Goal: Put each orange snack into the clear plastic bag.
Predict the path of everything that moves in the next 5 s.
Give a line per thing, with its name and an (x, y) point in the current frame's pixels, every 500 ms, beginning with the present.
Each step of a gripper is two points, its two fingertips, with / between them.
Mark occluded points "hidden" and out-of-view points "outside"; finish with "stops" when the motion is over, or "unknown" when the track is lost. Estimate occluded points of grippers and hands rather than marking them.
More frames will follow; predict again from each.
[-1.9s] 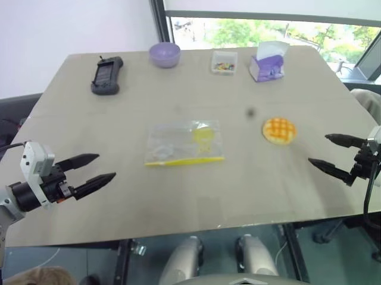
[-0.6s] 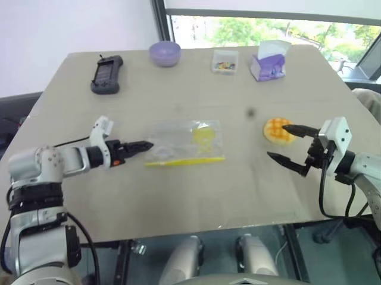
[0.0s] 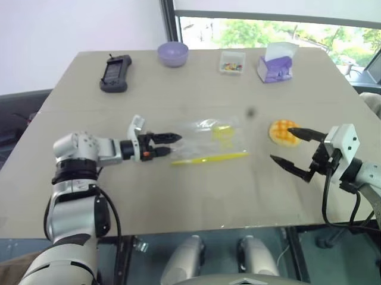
clear plastic bag with yellow zipper: (207, 141) (220, 139) (229, 135) (221, 113) (212, 114) (210, 119) (208, 122) (205, 123) stops
round orange waffle snack: (286, 133) (286, 133) (285, 132) (284, 132) (282, 131) (278, 129) stops
left gripper: (172, 150)/(182, 137) (196, 154)/(202, 138) (210, 148)/(217, 138) (211, 110)/(213, 108) (206, 112)/(207, 110) (179, 124)/(181, 123) (187, 128)/(192, 135) (195, 128)/(202, 139) (195, 129)/(200, 139) (195, 131)/(198, 135) (184, 122)/(185, 123)
right gripper: (288, 129)/(270, 156) (288, 130)/(269, 156) (278, 131)/(260, 157) (257, 128)/(245, 153) (239, 122)/(236, 135) (240, 113)/(238, 117) (235, 111)/(234, 113) (230, 110)/(230, 112) (229, 111)/(228, 113) (227, 114)/(226, 116) (227, 113)/(225, 119)

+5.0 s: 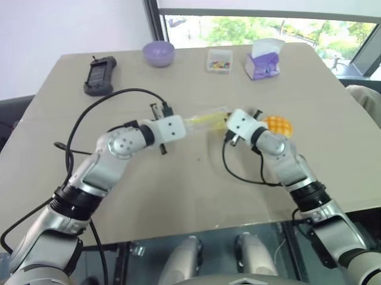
clear plastic bag with yellow zipper: (204, 125) (208, 119) (210, 120) (211, 123) (211, 124) (212, 124) (211, 125) (207, 127) (209, 125) stops
left gripper: (184, 122)/(185, 123) (188, 119)/(189, 121) (191, 121)/(193, 123) (194, 124)/(195, 126) (194, 125)/(195, 127) (194, 127)/(195, 129) (196, 127)/(197, 129) (195, 133)/(196, 135) (193, 131)/(194, 133) stops
right gripper: (227, 113)/(225, 119) (222, 114)/(221, 118) (216, 115)/(215, 118) (214, 115)/(211, 121) (218, 110)/(211, 124) (218, 110)/(211, 124) (220, 114)/(215, 129) (236, 124)/(232, 134) (231, 119)/(226, 132) (228, 120)/(223, 130) (227, 126)/(225, 130)

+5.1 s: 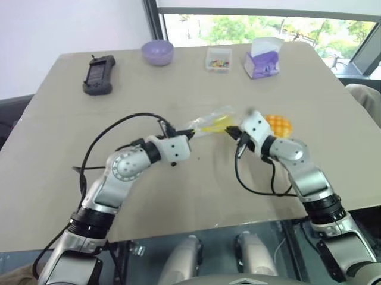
clear plastic bag with yellow zipper: (210, 123) (208, 127) (206, 127) (205, 123) (201, 115) (200, 113) (201, 113) (202, 115) (203, 117) (202, 120) (201, 122)
round orange waffle snack: (275, 128) (275, 128) (273, 128) (274, 128) (276, 128) (274, 128) (264, 121) (247, 121) (231, 121) (213, 121) (211, 122)
left gripper: (195, 129)/(195, 132) (200, 135)/(200, 138) (195, 136)/(196, 139) (190, 132)/(191, 134) (185, 125)/(186, 127) (182, 123)/(183, 126) (183, 123)/(185, 125) (187, 126)/(188, 128) (191, 128)/(192, 131) (196, 131)/(196, 134) (198, 134)/(199, 137)
right gripper: (227, 127)/(225, 130) (220, 131)/(218, 133) (221, 127)/(217, 135) (224, 112)/(215, 135) (248, 106)/(235, 129) (275, 121)/(259, 133) (267, 118)/(258, 126) (250, 118)/(242, 127) (233, 118)/(227, 127) (217, 118)/(210, 127) (214, 121)/(208, 128)

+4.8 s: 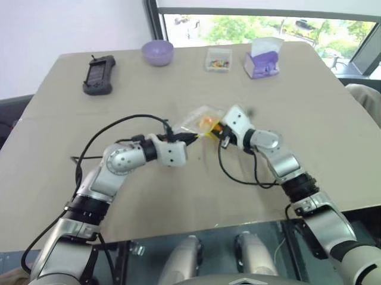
clear plastic bag with yellow zipper: (201, 123) (200, 121) (200, 121) (202, 119) (204, 115) (199, 113) (202, 112) (218, 91) (220, 111) (220, 129) (219, 128)
round orange waffle snack: (212, 125) (209, 119) (208, 117) (215, 118) (216, 117) (211, 114) (214, 112) (231, 93) (231, 113) (229, 131) (229, 130)
left gripper: (198, 134)/(198, 137) (199, 134)/(199, 137) (200, 134)/(201, 137) (195, 123)/(196, 126) (188, 112)/(189, 114) (184, 105)/(185, 107) (184, 102)/(186, 105) (193, 75)/(195, 77) (197, 106)/(198, 109) (199, 133)/(200, 136) (200, 131)/(202, 134)
right gripper: (214, 123)/(209, 130) (213, 117)/(207, 125) (212, 114)/(206, 123) (219, 109)/(208, 122) (228, 105)/(214, 123) (237, 110)/(226, 130) (233, 112)/(231, 119) (252, 76)/(250, 80) (255, 100)/(249, 114) (234, 126)/(228, 144) (204, 126)/(201, 140)

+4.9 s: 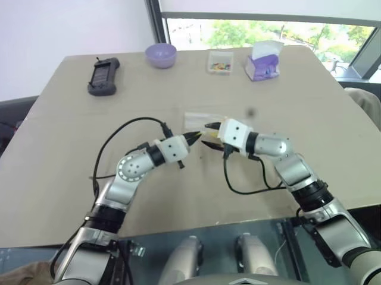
clear plastic bag with yellow zipper: (220, 128) (218, 129) (217, 129) (218, 130) (218, 130) (216, 130) (208, 129) (204, 127) (203, 127) stops
round orange waffle snack: (229, 130) (228, 130) (227, 131) (228, 131) (229, 131) (227, 131) (219, 130) (214, 130) stops
left gripper: (200, 131)/(202, 134) (200, 132)/(201, 135) (199, 133)/(201, 135) (200, 134)/(202, 136) (201, 134)/(203, 137) (197, 133)/(198, 136) (186, 130)/(187, 133) (179, 128)/(181, 131) stops
right gripper: (204, 125)/(201, 141) (203, 129)/(202, 138) (202, 131)/(202, 136) (205, 132)/(205, 137) (207, 133)/(207, 138) (224, 134)/(224, 138) (258, 134)/(258, 137) (270, 133)/(269, 137) (247, 133)/(245, 139) (224, 135)/(222, 142) (213, 133)/(212, 142)

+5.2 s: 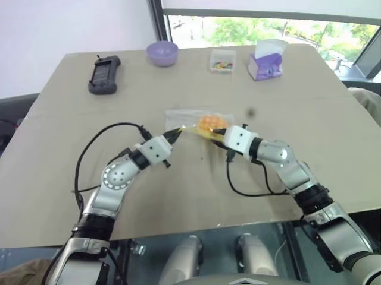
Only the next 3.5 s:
clear plastic bag with yellow zipper: (201, 126) (201, 126) (201, 126) (201, 126) (199, 123) (200, 119) (207, 114) (223, 106)
round orange waffle snack: (213, 127) (213, 127) (213, 127) (213, 127) (211, 123) (211, 119) (217, 113) (236, 104)
left gripper: (180, 128)/(182, 131) (180, 130)/(182, 133) (180, 130)/(182, 133) (180, 131)/(182, 134) (178, 123)/(180, 126) (178, 117)/(179, 120) (183, 109)/(184, 112) (200, 105)/(201, 108)
right gripper: (212, 131)/(211, 140) (211, 132)/(210, 142) (211, 135)/(210, 144) (211, 137)/(211, 142) (218, 130)/(217, 134) (229, 121)/(228, 125) (244, 107)/(244, 111) (263, 98)/(262, 101)

